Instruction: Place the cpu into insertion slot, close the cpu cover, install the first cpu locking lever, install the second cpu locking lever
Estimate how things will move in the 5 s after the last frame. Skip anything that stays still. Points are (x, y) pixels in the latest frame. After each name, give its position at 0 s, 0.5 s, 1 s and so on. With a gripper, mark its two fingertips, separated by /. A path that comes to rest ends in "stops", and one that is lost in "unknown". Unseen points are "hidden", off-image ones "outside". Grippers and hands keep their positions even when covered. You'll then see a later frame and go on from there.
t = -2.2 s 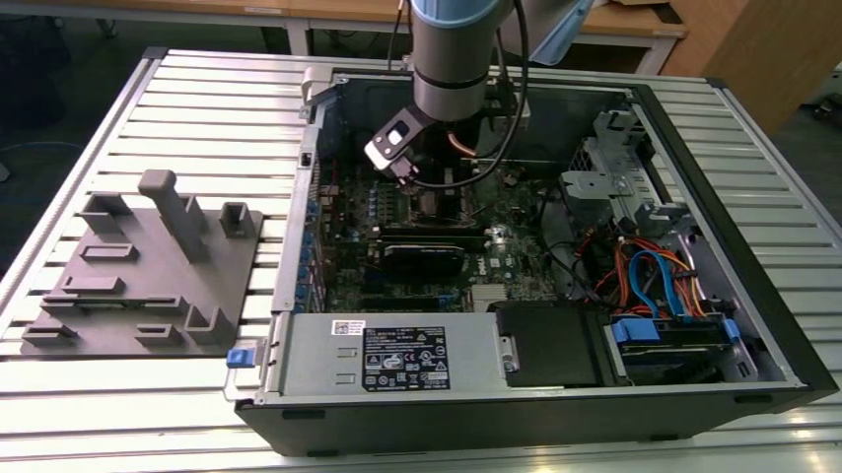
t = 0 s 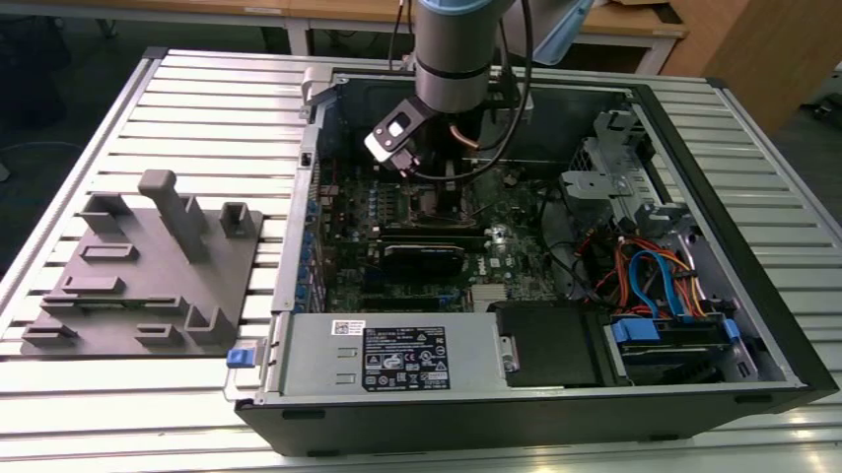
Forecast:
gripper: (443, 222)/(440, 198) (442, 215)/(440, 201) (440, 209)/(440, 204) stops

